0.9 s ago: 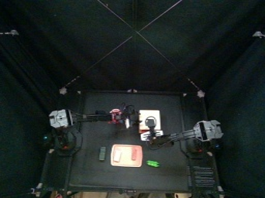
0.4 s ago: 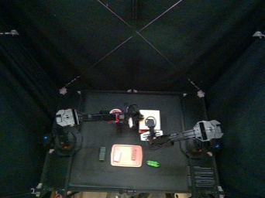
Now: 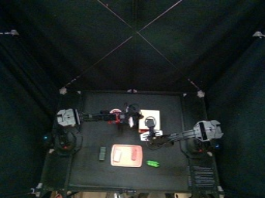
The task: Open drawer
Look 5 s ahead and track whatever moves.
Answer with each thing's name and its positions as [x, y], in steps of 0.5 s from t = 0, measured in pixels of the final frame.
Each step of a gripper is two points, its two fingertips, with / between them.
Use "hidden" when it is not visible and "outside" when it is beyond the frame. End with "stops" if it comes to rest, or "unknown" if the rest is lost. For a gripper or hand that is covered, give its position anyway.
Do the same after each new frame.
wooden drawer with red front: [149, 124] [149, 124] [149, 124] [150, 124] [150, 125] [150, 126] [150, 128] [150, 128] [150, 130] [150, 131] [150, 133]
robot's right gripper: [145, 132]/[150, 131] [144, 132]/[150, 131] [144, 132]/[150, 131] [146, 133]/[151, 132] [147, 134]/[152, 133] [147, 136]/[152, 135] [147, 137]/[152, 137] [148, 139]/[152, 139] [148, 142]/[153, 142] [147, 145]/[152, 144] [147, 147]/[152, 146]

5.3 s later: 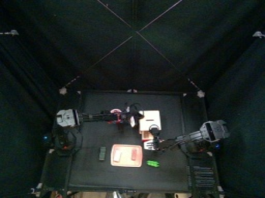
wooden drawer with red front: [150, 134] [150, 134] [150, 134] [151, 137] [151, 139] stops
robot's right gripper: [147, 148]/[152, 147] [148, 148]/[153, 147] [148, 149]/[153, 148] [149, 151]/[154, 150] [150, 152]/[154, 151] [150, 153]/[155, 152] [150, 151]/[155, 150] [150, 151]/[155, 150] [148, 151]/[156, 150] stops

